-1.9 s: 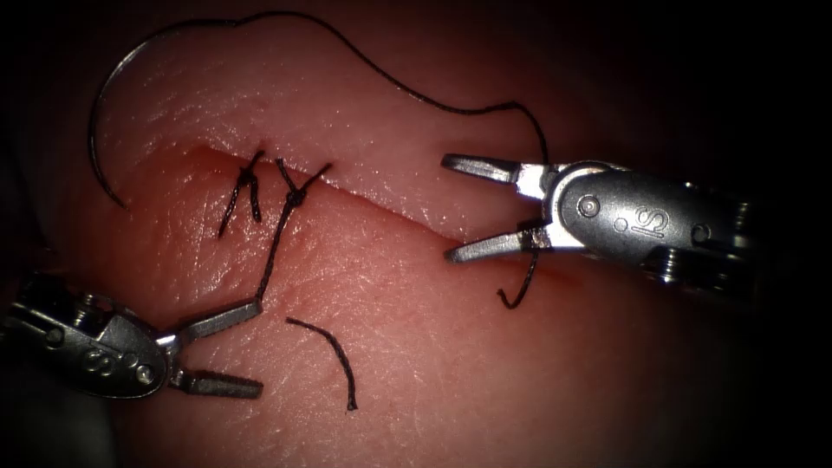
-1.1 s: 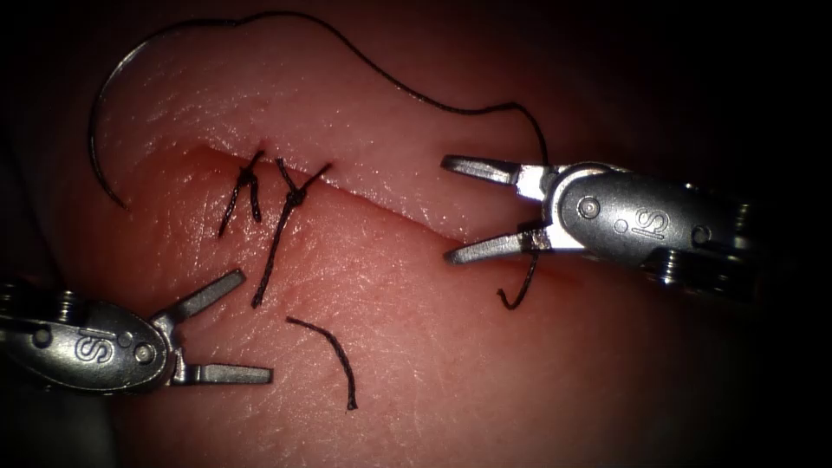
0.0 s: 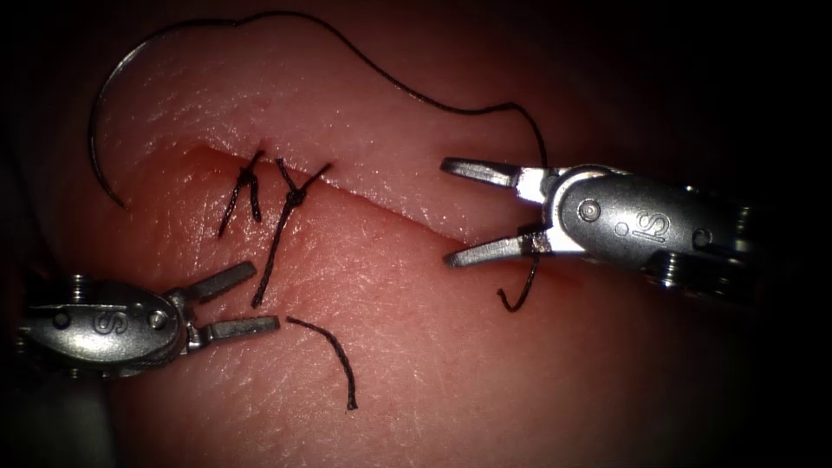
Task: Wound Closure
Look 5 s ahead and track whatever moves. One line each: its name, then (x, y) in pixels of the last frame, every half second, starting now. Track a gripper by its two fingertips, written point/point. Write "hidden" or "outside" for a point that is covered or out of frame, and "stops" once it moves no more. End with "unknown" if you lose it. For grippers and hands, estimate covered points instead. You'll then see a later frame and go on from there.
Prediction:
black suture tail: (268, 269) (268, 269) (282, 268) (269, 256) (255, 244) (250, 241) (251, 243) (252, 245) stops
black thread with curved needle: (338, 91) (338, 91) (338, 91) (334, 94) (330, 97) (320, 99) (310, 98) (294, 96) stops
left gripper: (254, 268)/(278, 322) (260, 273)/(283, 328) (273, 286)/(278, 302) (262, 266)/(266, 282) (250, 247)/(254, 263) (246, 241)/(251, 258) (249, 244)/(254, 261) (251, 246)/(256, 263) (251, 250)/(255, 268) (251, 258)/(253, 276) (248, 259)/(252, 278)
right gripper: (442, 164)/(445, 260) (443, 165)/(446, 261) (442, 166)/(445, 263) (398, 175)/(402, 267) (353, 184)/(360, 272) (293, 195)/(303, 281) (263, 180)/(268, 267) (209, 161)/(215, 245) (201, 173)/(211, 253) (194, 175)/(204, 248) (197, 193)/(197, 234)

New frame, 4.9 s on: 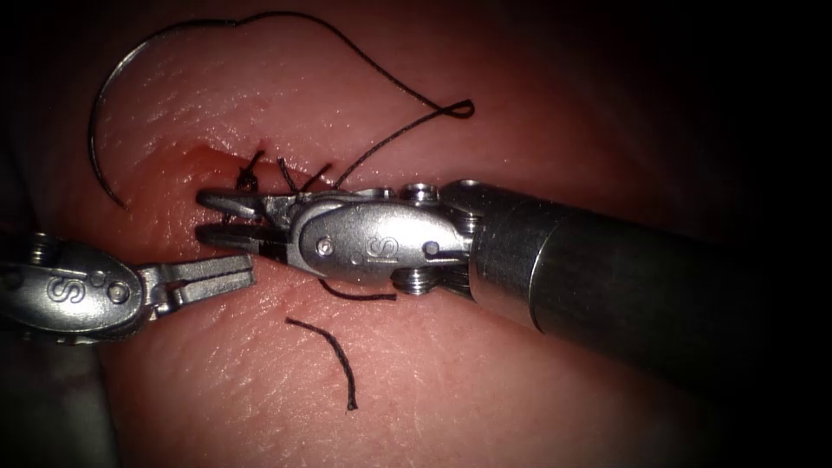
black suture tail: (250, 252) (248, 241) (246, 231) (247, 229) (247, 230) (244, 231) (241, 233) (241, 220) (256, 227) (265, 231) (264, 236)
left gripper: (250, 261)/(252, 278) (242, 250)/(250, 276) (228, 235)/(244, 281) (187, 184)/(234, 302) (216, 182)/(247, 264) (235, 200)/(251, 245) (247, 218)/(251, 235) (246, 213)/(250, 230) (261, 220)/(264, 238) (271, 224)/(274, 242) (272, 232)/(275, 249)
right gripper: (198, 196)/(196, 233) (193, 181)/(200, 241) (199, 164)/(204, 250) (242, 153)/(238, 249) (304, 131)/(298, 233) (314, 129)/(308, 231) (311, 133)/(306, 233) (268, 169)/(269, 263) (217, 176)/(225, 258) (192, 175)/(205, 251) (186, 168)/(199, 248)

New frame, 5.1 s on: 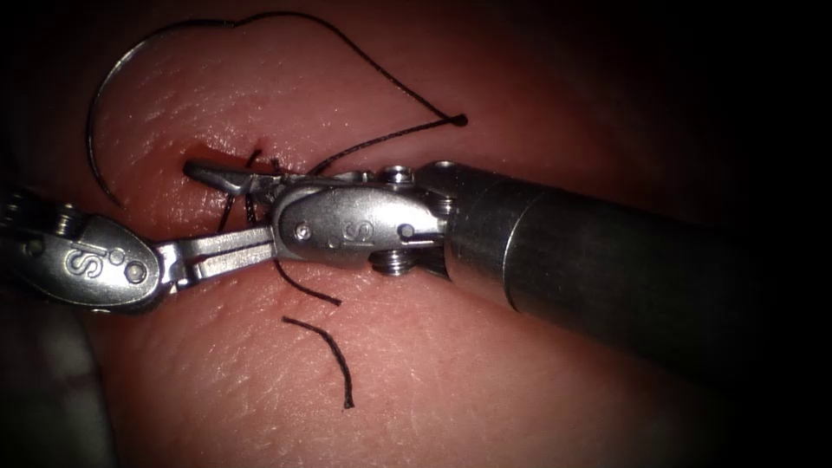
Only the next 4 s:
black suture tail: (264, 237) (261, 247) (259, 258) (254, 281) (249, 312) (244, 343) (241, 339) (237, 335) (235, 333)
black thread with curved needle: (282, 96) (285, 97) (297, 97) (308, 97) (320, 99) (331, 101) stops
left gripper: (272, 234)/(274, 251) (268, 243)/(270, 261) (261, 266)/(265, 285) (256, 295)/(260, 314) (251, 326)/(255, 348) (247, 358)/(251, 382) (213, 329)/(225, 390) (179, 300)/(200, 397) (159, 282)/(185, 402)
right gripper: (185, 166)/(198, 247) (194, 208)/(195, 222) (324, 111)/(322, 185) (431, 71)/(425, 169) (523, 67)/(511, 167) (615, 64)/(597, 165) (606, 65)/(588, 167) (597, 67)/(580, 169) (591, 68)/(575, 170)

